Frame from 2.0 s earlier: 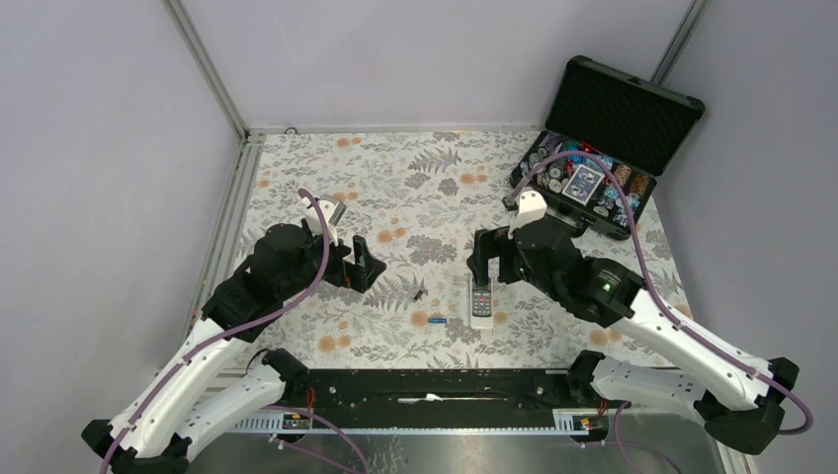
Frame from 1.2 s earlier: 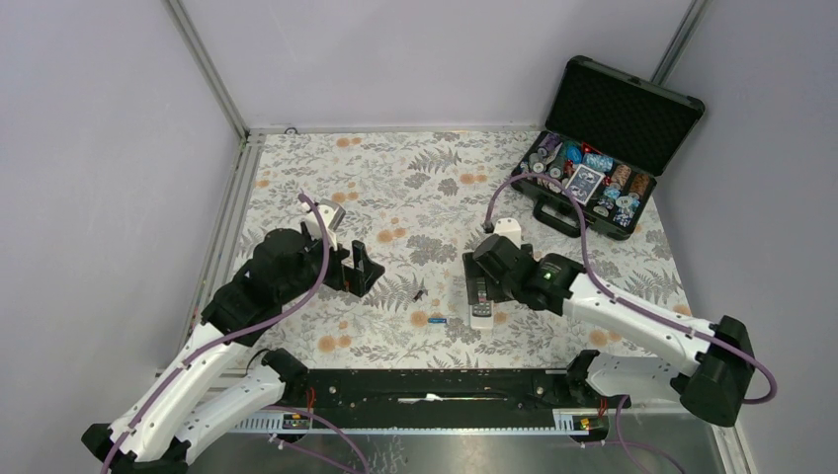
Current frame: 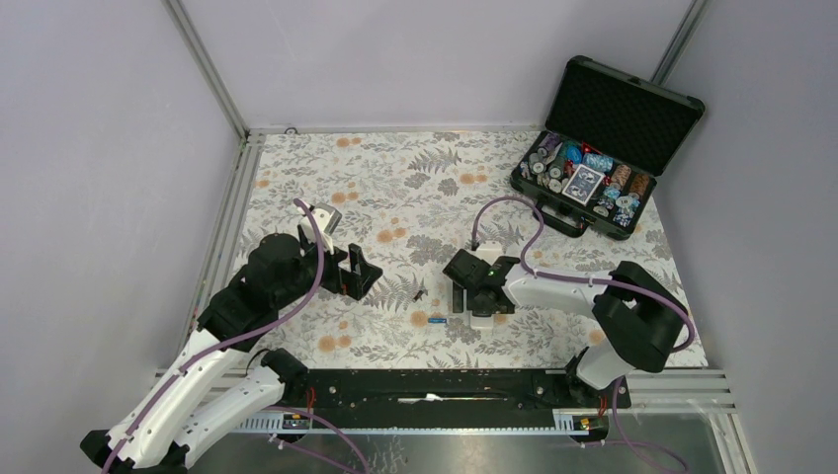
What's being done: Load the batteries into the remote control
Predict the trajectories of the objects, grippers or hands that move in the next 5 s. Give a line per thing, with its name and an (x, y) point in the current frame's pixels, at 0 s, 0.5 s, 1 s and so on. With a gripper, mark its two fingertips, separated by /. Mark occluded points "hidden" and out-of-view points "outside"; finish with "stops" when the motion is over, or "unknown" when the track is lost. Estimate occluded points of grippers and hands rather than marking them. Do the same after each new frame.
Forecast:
white remote control: (481, 301) (481, 301) (484, 301) (481, 293) (459, 293) (437, 307) (425, 307) (420, 305) (420, 301) (419, 296) (418, 295)
robot's left gripper: (348, 254)/(381, 269) (349, 254)/(383, 269) (348, 255)/(382, 264) (360, 258)/(393, 261) (378, 266)/(404, 268) (391, 285)/(410, 286) (397, 295)/(409, 295) (403, 297)/(405, 297) (402, 295)/(404, 294) (399, 287)/(401, 285) (400, 290)/(400, 288)
robot's right gripper: (463, 307)/(497, 307) (466, 305)/(494, 306) (474, 305)/(496, 305) (469, 296)/(490, 291) (453, 309)/(467, 293) (437, 322)/(444, 298) (425, 321)/(429, 296) (424, 318)/(429, 293) (424, 322)/(429, 288) (427, 333)/(428, 297) (422, 313)/(425, 286)

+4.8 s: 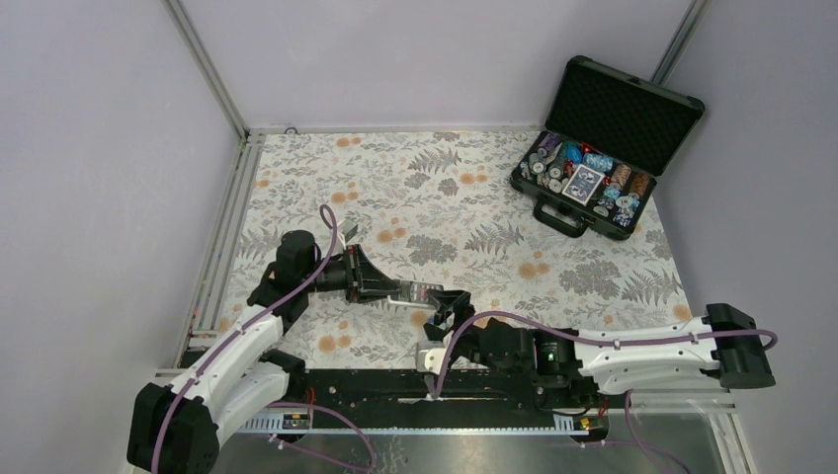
white remote control: (418, 293) (418, 296) (422, 293) (427, 291) (432, 288) (435, 287) (429, 302) (420, 305) (418, 304) (418, 302) (416, 292)
white battery cover: hidden hidden hidden hidden hidden hidden (453, 311) (445, 312) (443, 311) (443, 307) (443, 295)
robot's left gripper: (400, 290)/(401, 287) (400, 292)/(400, 289) (400, 291)/(400, 289) (394, 295)/(398, 284) (389, 282)/(396, 279) (388, 278)/(396, 283) (395, 287)/(401, 299) (399, 294)/(402, 304) (402, 299)/(402, 301) (403, 298)/(403, 300) (403, 288)/(404, 290)
robot's right gripper: (424, 323)/(426, 292) (422, 305)/(425, 284) (423, 296)/(424, 292) (431, 293)/(432, 288) (439, 286)/(442, 279) (439, 291)/(442, 285) (430, 305)/(431, 301) (418, 306)/(419, 302) (416, 305)/(417, 301) (418, 301)/(422, 287) (438, 292)/(449, 279)

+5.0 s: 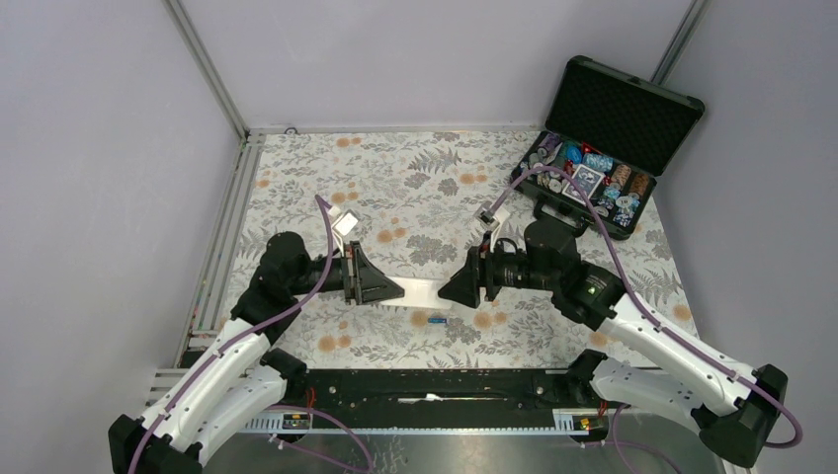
white remote control: (416, 292) (417, 288) (417, 285) (418, 283) (419, 285) (415, 281) (408, 280) (400, 280) (391, 280) stops
white battery cover: (443, 295) (443, 290) (444, 285) (444, 283) (448, 285) (460, 279) hidden hidden hidden (463, 254) (463, 255)
robot's left gripper: (403, 288)/(404, 290) (403, 281)/(404, 282) (403, 281)/(404, 282) (404, 281)/(405, 282) (405, 281)/(406, 282) (402, 277)/(402, 277) (399, 276)/(401, 276) (382, 273)/(385, 273) (378, 278)/(381, 278) stops
robot's right gripper: (439, 291)/(450, 279) (441, 290)/(452, 284) (441, 283)/(450, 278) (440, 281)/(447, 278) (445, 282)/(449, 280) (456, 283)/(456, 283) (458, 283)/(458, 283) (452, 277)/(452, 277) (455, 265)/(455, 265) (462, 248)/(462, 248) (461, 249)/(461, 249)

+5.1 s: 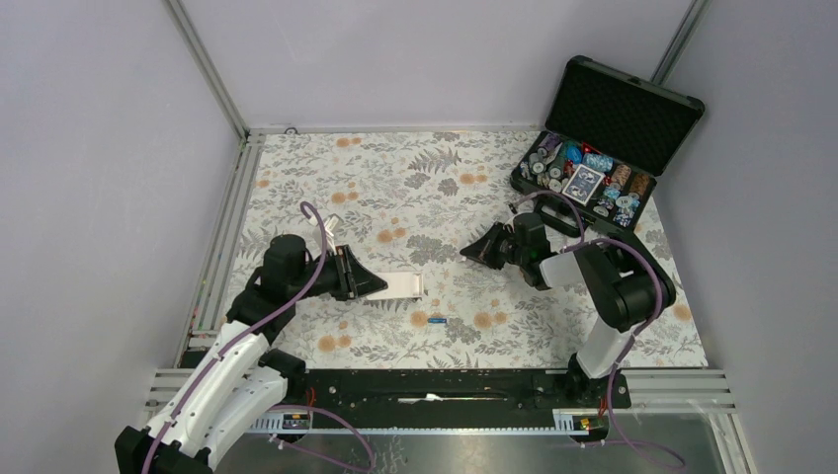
white remote control: (393, 285) (394, 287) (393, 303) (392, 319) (395, 324) stops
robot's left gripper: (383, 283)/(386, 283) (384, 284)/(387, 284) (385, 295)/(388, 293) (381, 319)/(384, 316) (387, 322)/(390, 319) (380, 335)/(393, 322) (372, 339)/(393, 322) (356, 334)/(384, 319) (368, 312)/(373, 310) (375, 310)/(375, 310) (380, 313)/(380, 313)
robot's right gripper: (463, 251)/(463, 251) (462, 252)/(466, 255) (472, 254)/(482, 261) (482, 255)/(494, 260) (467, 277)/(480, 279) (454, 291)/(467, 291) (443, 301)/(456, 298) (440, 308)/(451, 304) (436, 327)/(436, 327) (426, 338)/(426, 338) (419, 339)/(419, 339)

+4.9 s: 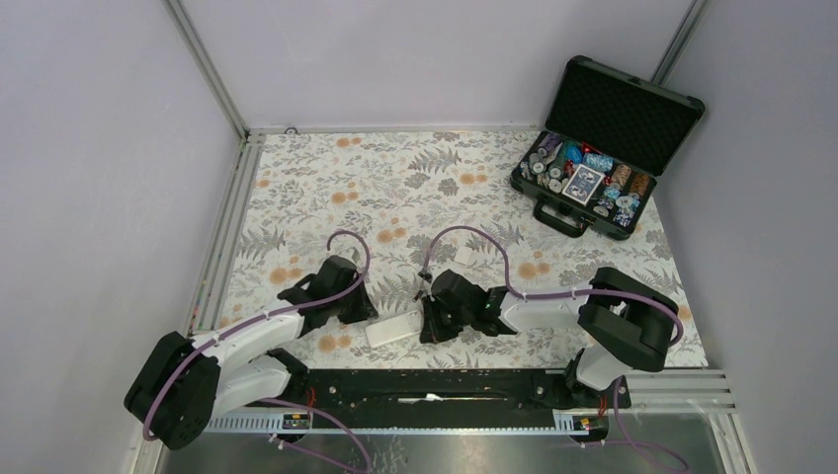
white remote control: (395, 329) (400, 334) (410, 339) (424, 340) stops
robot's left gripper: (376, 314)/(376, 314) (393, 320)/(394, 320) (398, 326)/(399, 326) (412, 338)/(412, 338) (417, 335)/(417, 335) (408, 336)/(408, 336) (403, 334)/(404, 334) (400, 337)/(402, 337) (400, 337)/(404, 337) (404, 335)/(408, 335) (408, 331)/(412, 331)
robot's right gripper: (421, 339)/(421, 339) (418, 334)/(418, 334) (425, 335)/(425, 335) (433, 328)/(433, 328) (439, 326)/(439, 326) (447, 326)/(447, 326) (448, 317)/(459, 313) (439, 319)/(452, 310) (437, 324)/(449, 312) stops

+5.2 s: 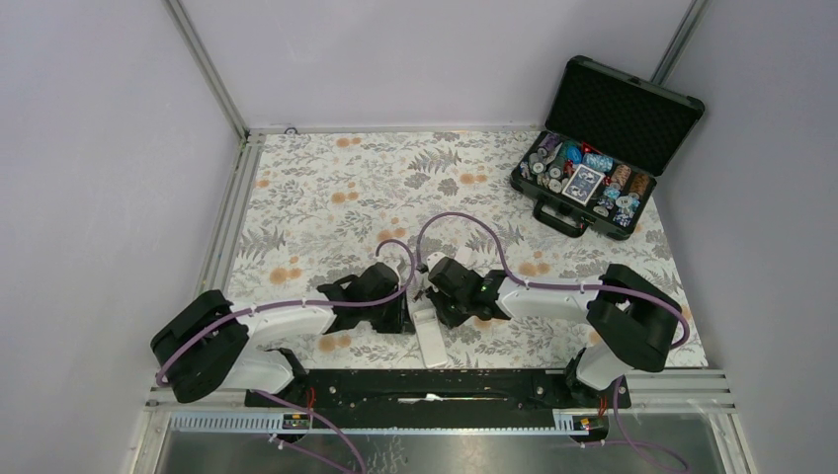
robot's left gripper: (409, 329)/(413, 329) (414, 324)/(418, 324) (410, 322)/(416, 323) (386, 317)/(397, 317) (363, 304)/(386, 300) (356, 302)/(387, 297) stops
robot's right gripper: (443, 320)/(446, 318) (460, 323)/(460, 323) (465, 318)/(465, 318) (449, 310)/(449, 310) (440, 308)/(440, 308) (443, 312)/(443, 312) (441, 312)/(441, 312) (438, 314)/(439, 312) (438, 315)/(439, 311) stops

